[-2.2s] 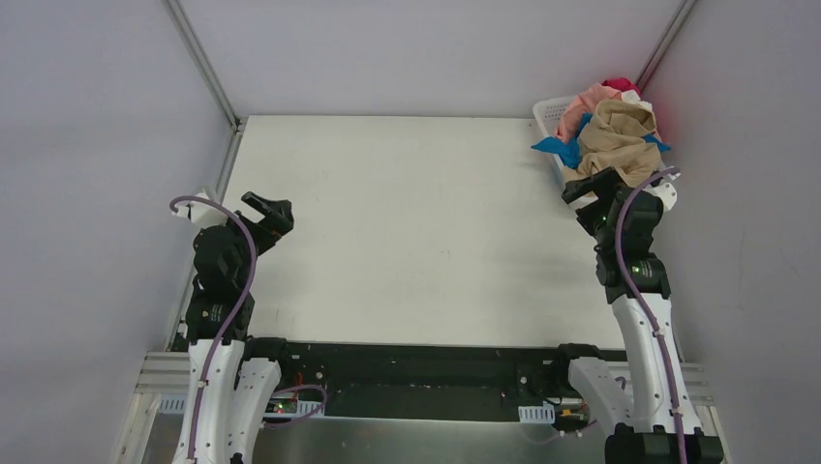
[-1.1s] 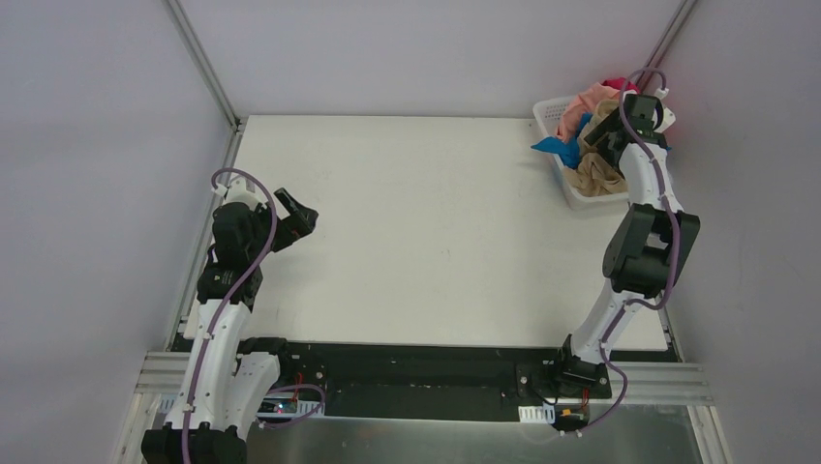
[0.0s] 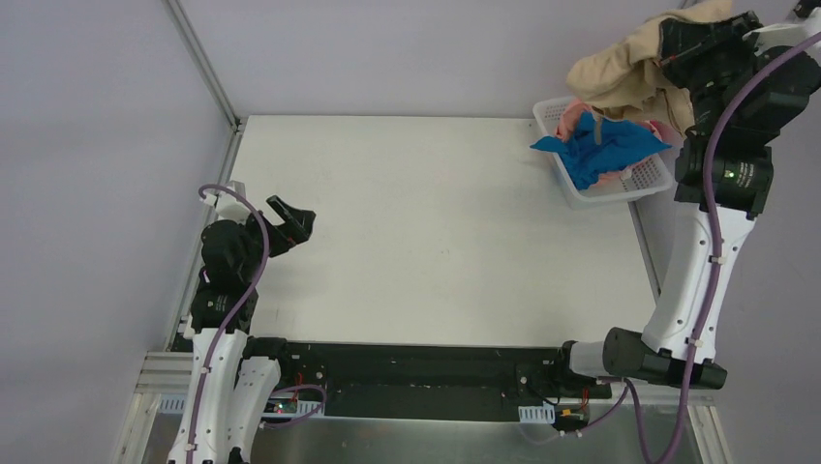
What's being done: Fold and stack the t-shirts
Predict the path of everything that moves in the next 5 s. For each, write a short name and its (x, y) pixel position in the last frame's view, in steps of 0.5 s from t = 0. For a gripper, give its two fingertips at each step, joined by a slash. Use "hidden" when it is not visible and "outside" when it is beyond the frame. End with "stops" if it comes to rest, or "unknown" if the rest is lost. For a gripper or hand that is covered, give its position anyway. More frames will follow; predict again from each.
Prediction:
tan t-shirt: (641, 70) (483, 122) (451, 190) (426, 241) (426, 241) (425, 238) (419, 233) (404, 224) (394, 210) (363, 246) (369, 254)
robot's left gripper: (280, 224)/(311, 211) (275, 230)/(304, 211) (273, 257)/(298, 229) (283, 279)/(307, 252) (310, 261)/(314, 257) (313, 260)/(313, 260) (306, 245)/(307, 244) (289, 194)/(290, 194) (253, 127)/(254, 126) (142, 140)/(143, 140) (242, 75)/(244, 74)
robot's right gripper: (666, 22)/(666, 22) (455, 99)/(455, 99) (494, 190)/(531, 200) (479, 238)/(512, 252) (404, 286)/(435, 277) (420, 289)/(440, 283) (450, 276)/(450, 276) (511, 202)/(512, 202) (533, 129)/(533, 129) (612, 162)/(612, 162) (549, 146)/(550, 146)

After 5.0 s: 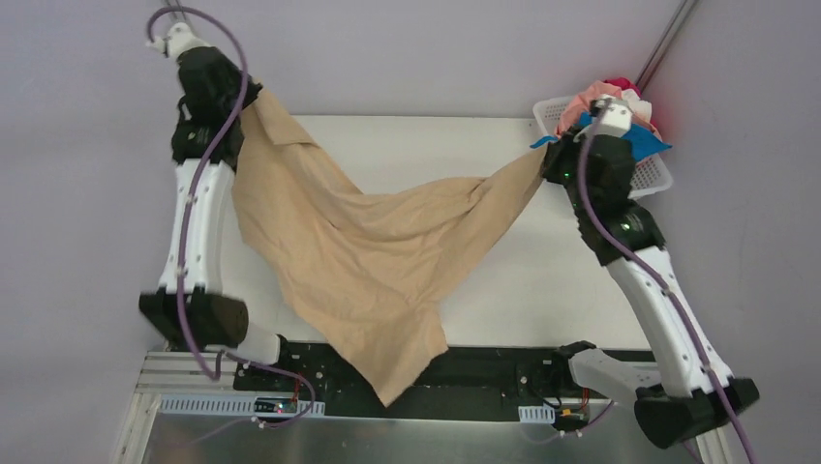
tan t-shirt: (369, 254) (382, 235) (382, 235) (382, 232) (377, 214) (372, 209) (370, 208) (368, 208) (369, 204) (369, 200) (379, 183)
robot's left gripper: (245, 76)/(246, 75) (297, 128)/(326, 112) (359, 216)/(394, 207) (345, 255)/(378, 241) (335, 200)/(363, 182) (311, 228)/(342, 209) (299, 308)/(327, 282) (305, 316)/(327, 299) (318, 288)/(319, 287) (310, 258)/(311, 258) (271, 183)/(272, 182)
robot's right gripper: (548, 147)/(548, 147) (530, 180)/(565, 195) (533, 183)/(568, 202) (483, 191)/(514, 203) (437, 221)/(468, 229) (485, 200)/(516, 218) (507, 217)/(535, 237) (507, 224)/(533, 242) (506, 227)/(526, 242) (503, 223)/(503, 223) (520, 160)/(520, 160)

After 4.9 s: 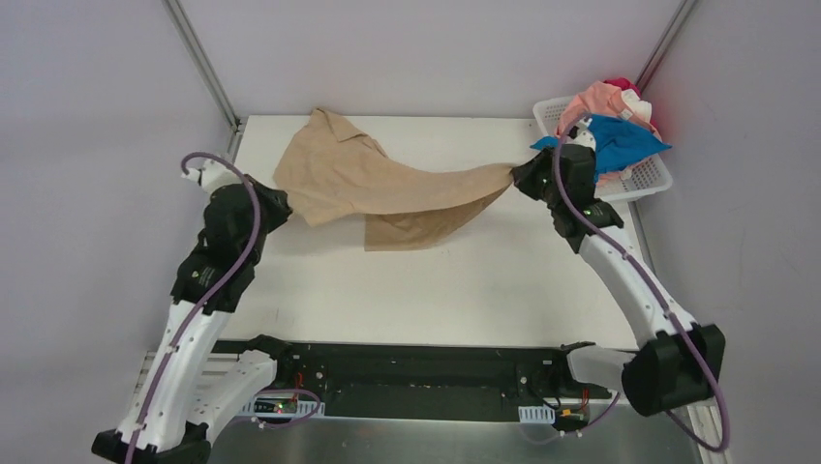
tan t-shirt: (376, 183) (389, 206) (400, 232) (405, 259) (405, 266) (404, 273) (402, 264) (396, 236) (394, 213) stops
robot's left gripper: (279, 192)/(280, 191) (163, 124)/(164, 124) (126, 68)/(127, 68) (296, 83)/(316, 80) (306, 137)/(342, 133) (291, 229)/(326, 215) (296, 236)/(327, 219) (297, 196)/(325, 179) (304, 168)/(329, 150) (280, 181)/(310, 158) (277, 295)/(303, 265)
robot's right gripper: (515, 170)/(515, 170) (600, 104)/(600, 104) (651, 106)/(651, 106) (535, 138)/(535, 138) (497, 156)/(526, 175) (490, 200)/(521, 215) (488, 209)/(518, 224) (485, 179)/(514, 194) (488, 160)/(516, 175) (500, 162)/(529, 180) (505, 199)/(532, 221)

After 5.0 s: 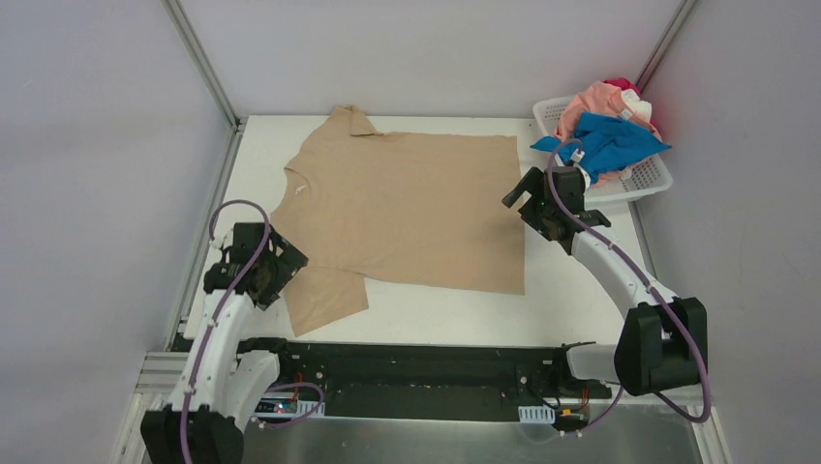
tan t-shirt: (394, 213) (394, 213) (394, 213) (394, 213) (394, 212) (394, 212) (396, 208) (399, 202) (398, 191) (397, 185) (398, 182)
robot's left gripper: (277, 294)/(303, 264) (299, 340)/(321, 312) (297, 326)/(310, 310) (304, 313)/(305, 312) (306, 308)/(307, 307) (309, 300)/(310, 299) (311, 284)/(312, 284) (316, 247)/(316, 247) (305, 205)/(305, 204) (309, 178)/(309, 177) (314, 164)/(315, 164)
robot's right gripper: (505, 199)/(532, 221) (504, 202)/(530, 225) (505, 203)/(531, 226) (512, 233)/(537, 257) (510, 284)/(526, 300) (513, 283)/(521, 290) (517, 277)/(517, 277) (516, 242)/(516, 242) (513, 209)/(513, 209) (516, 199)/(516, 199) (517, 200)/(517, 200)

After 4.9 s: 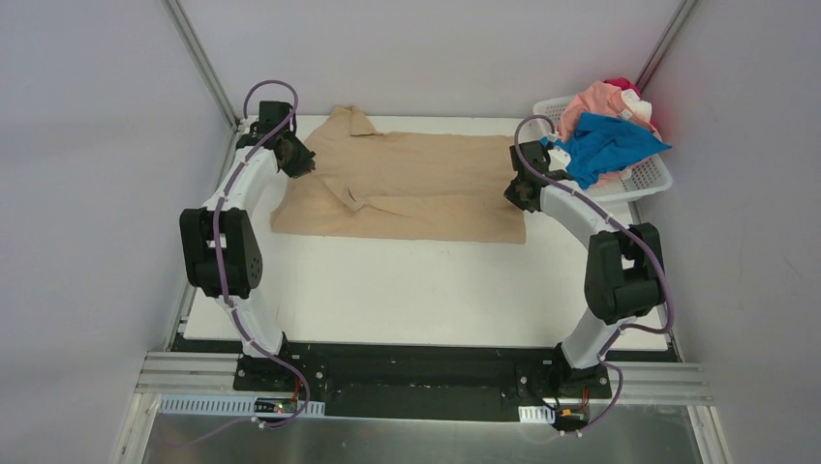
tan t-shirt: (398, 182) (399, 182) (399, 182) (399, 182) (405, 179) (411, 176) (412, 180) (399, 201) (392, 219) stops
robot's left gripper: (311, 167)/(312, 166) (318, 163)/(324, 158) (300, 185)/(328, 164) (328, 212)/(355, 192) (334, 213)/(359, 192) (347, 177)/(369, 154) (339, 191)/(362, 169) (321, 240)/(347, 217) (321, 252)/(346, 233) (333, 229)/(341, 223) (351, 220)/(352, 220)
robot's right gripper: (517, 199)/(517, 199) (517, 192)/(518, 193) (495, 186)/(523, 204) (459, 212)/(488, 225) (460, 216)/(488, 229) (461, 216)/(490, 228) (463, 217)/(492, 229) (459, 241)/(488, 251) (452, 255)/(482, 262) (457, 257)/(488, 265) (462, 258)/(495, 266)

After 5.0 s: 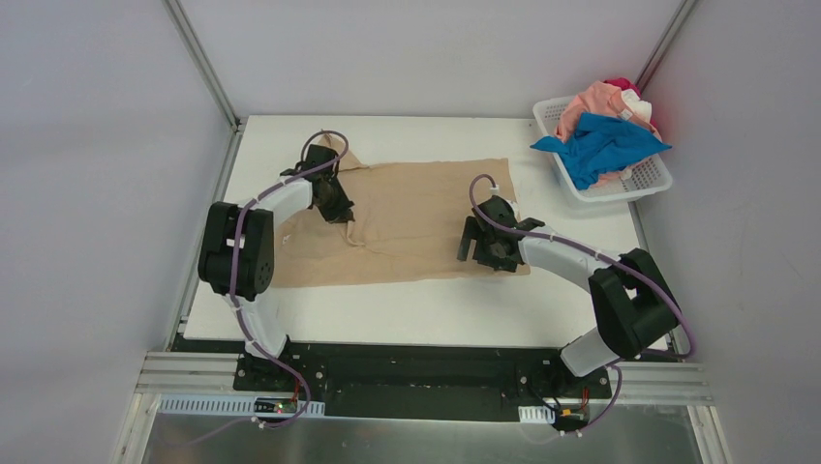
tan t-shirt: (394, 220) (394, 220) (394, 220) (394, 220) (394, 220) (394, 220) (396, 233) stops
robot's left gripper: (352, 218)/(353, 218) (358, 204)/(360, 202) (326, 221)/(357, 204) (352, 236)/(381, 218) (366, 212)/(393, 195) (332, 237)/(364, 222) (319, 283)/(351, 265) (304, 180)/(333, 159) (325, 149)/(345, 134) (334, 144)/(335, 144) (322, 151)/(323, 151)
robot's right gripper: (463, 258)/(495, 266) (468, 255)/(501, 264) (473, 249)/(507, 259) (476, 252)/(511, 262) (482, 244)/(517, 257) (468, 233)/(499, 247) (479, 261)/(510, 277) (503, 171)/(529, 196) (501, 160)/(529, 180) (502, 162)/(524, 177) (509, 171)/(514, 174)

